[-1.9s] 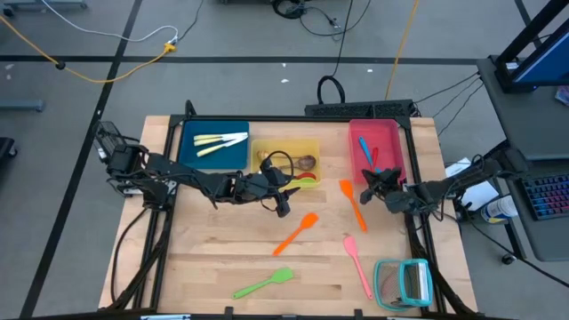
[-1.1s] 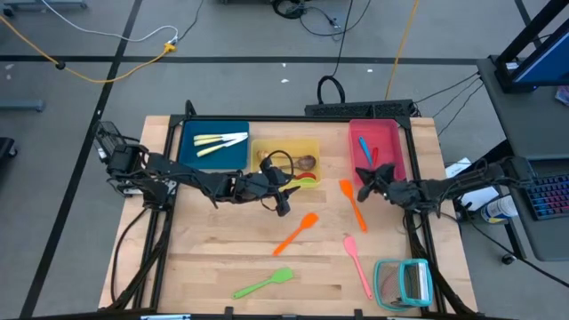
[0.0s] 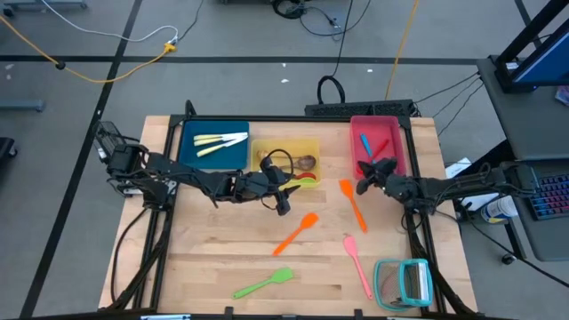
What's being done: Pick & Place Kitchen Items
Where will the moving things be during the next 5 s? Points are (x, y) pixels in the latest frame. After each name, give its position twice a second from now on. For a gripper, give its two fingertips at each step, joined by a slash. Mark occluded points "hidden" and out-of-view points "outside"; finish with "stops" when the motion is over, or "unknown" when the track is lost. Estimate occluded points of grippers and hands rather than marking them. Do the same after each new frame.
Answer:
orange spatula: (297, 233) (297, 233) (297, 233) (297, 233) (300, 235) (304, 237) (309, 235) (309, 234) (309, 230) stops
robot's left gripper: (296, 175)/(300, 185) (297, 195)/(300, 205) (283, 225)/(286, 235) (283, 239)/(285, 249) (281, 241)/(284, 250) (282, 237)/(283, 239) (284, 237)/(285, 240) (285, 237)/(286, 241) (286, 233)/(287, 236) (286, 226)/(287, 230) (288, 227)/(289, 231)
robot's right gripper: (360, 162)/(360, 162) (347, 172)/(347, 171) (345, 175)/(346, 170) (344, 175)/(345, 170) (341, 198)/(340, 193) (342, 223)/(340, 217) (317, 237)/(316, 231) (320, 233)/(320, 224) (321, 228)/(322, 221) (321, 229)/(322, 223) (321, 226)/(321, 225)

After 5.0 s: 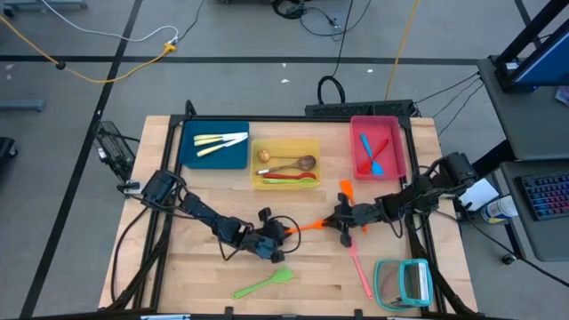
orange spatula: (308, 227) (312, 212) (321, 194) (340, 169) (359, 145) (365, 143) (365, 143) (366, 148) (364, 150) stops
robot's left gripper: (288, 227)/(289, 232) (287, 226)/(291, 235) (288, 226)/(292, 235) (287, 227)/(292, 235) (288, 227)/(292, 235) (288, 226)/(292, 235) (288, 225)/(292, 234) (288, 225)/(292, 234) (288, 225)/(292, 234) (293, 230)/(297, 239) (290, 258)/(291, 269)
robot's right gripper: (321, 226)/(321, 225) (325, 218)/(325, 217) (344, 178)/(344, 177) (370, 156)/(371, 156) (365, 159)/(366, 159) (369, 156)/(370, 155) (370, 156)/(370, 155) (373, 161)/(374, 161) (369, 160)/(375, 159) (357, 154)/(362, 152) (356, 153)/(361, 150)

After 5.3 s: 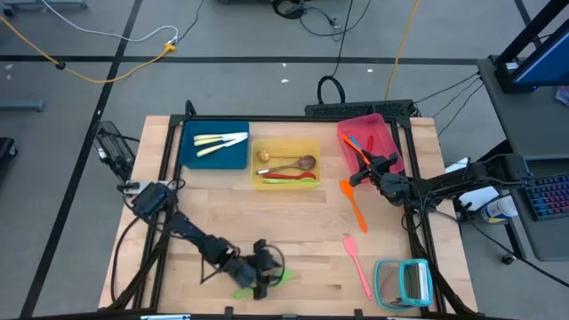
green spatula: (265, 283) (264, 285) (264, 285) (266, 285) (266, 284) (265, 284) (264, 284) (264, 284) (264, 284) (264, 283) (268, 270)
robot's left gripper: (282, 268)/(282, 279) (262, 285)/(262, 292) (265, 280)/(265, 282) (266, 284)/(266, 285) (265, 282)/(265, 284) (260, 283)/(259, 293) (252, 282)/(252, 288) (254, 279)/(255, 287) (255, 277)/(257, 288) (254, 278)/(254, 284) (263, 272)/(264, 276)
robot's right gripper: (356, 153)/(361, 150) (353, 155)/(358, 152) (336, 175)/(338, 170) (334, 217)/(333, 212) (311, 250)/(310, 244) (302, 266)/(300, 261) (301, 267)/(299, 261) (297, 263)/(295, 257) (296, 270)/(293, 264) (295, 267)/(290, 257) (292, 260)/(288, 250)

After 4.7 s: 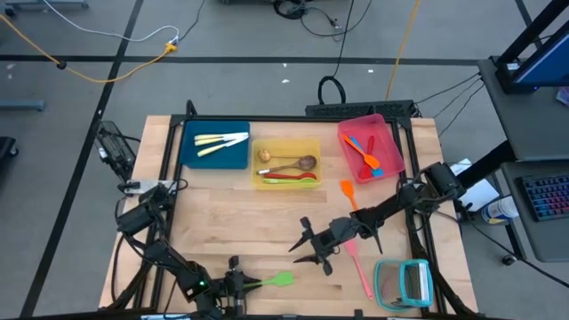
green spatula: (264, 283) (271, 262) (277, 257) (280, 251) (281, 242) (282, 243) (283, 245) (284, 247) (284, 250) (281, 246) (282, 237)
robot's left gripper: (256, 275)/(257, 278) (266, 265)/(266, 268) (272, 255)/(272, 258) (274, 249)/(274, 251) (276, 237)/(277, 240) (282, 233)/(282, 235) (286, 244)/(287, 255) (275, 241)/(276, 252) (277, 249)/(278, 250) (280, 244)/(281, 246) (283, 232)/(284, 234)
robot's right gripper: (293, 262)/(289, 252) (293, 260)/(289, 251) (294, 242)/(293, 233) (299, 239)/(300, 232) (299, 242)/(300, 234) (300, 240)/(300, 238) (300, 239)/(300, 239) (299, 246)/(299, 246) (297, 247)/(297, 246) (297, 248)/(296, 243) (293, 235)/(293, 233)

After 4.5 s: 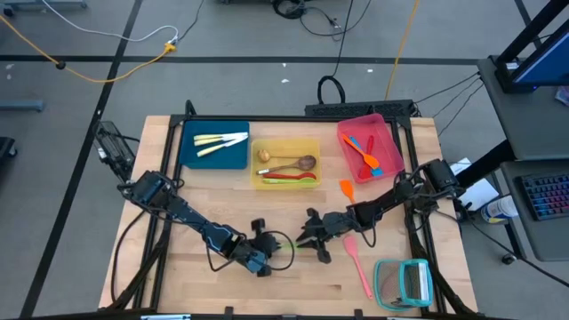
green spatula: (281, 246) (282, 237) (282, 228) (297, 211) (322, 188) (346, 165) (355, 150) (357, 148) (358, 154) stops
yellow bin: (285, 164) (285, 164) (285, 164) (287, 160) (290, 153) (293, 146) stops
robot's left gripper: (280, 244)/(281, 246) (283, 232)/(284, 234) (283, 226)/(285, 231) (282, 214)/(288, 224) stops
robot's right gripper: (297, 248)/(296, 243) (293, 235)/(293, 233) (295, 229)/(295, 228) (310, 215)/(310, 214) (336, 191)/(336, 190) (352, 177)/(352, 176) (371, 158)/(371, 158) (366, 161)/(367, 160) (363, 163)/(365, 162) (354, 160)/(357, 159) (341, 175)/(342, 173)

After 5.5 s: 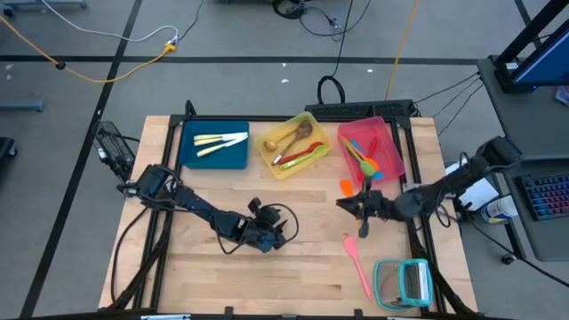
robot's left gripper: (281, 211)/(288, 220) (282, 207)/(289, 216) (282, 207)/(288, 216) (283, 207)/(289, 216) (283, 207)/(289, 216) (283, 205)/(290, 214) (284, 205)/(290, 215) (292, 209)/(296, 220) (294, 200)/(299, 210) stops
robot's right gripper: (337, 203)/(337, 201) (329, 227)/(329, 226) (323, 224)/(324, 222) (327, 209)/(330, 203) (342, 215)/(344, 211) (341, 220)/(343, 216) (334, 223)/(335, 219) (331, 210)/(333, 204) (340, 193)/(346, 187) stops

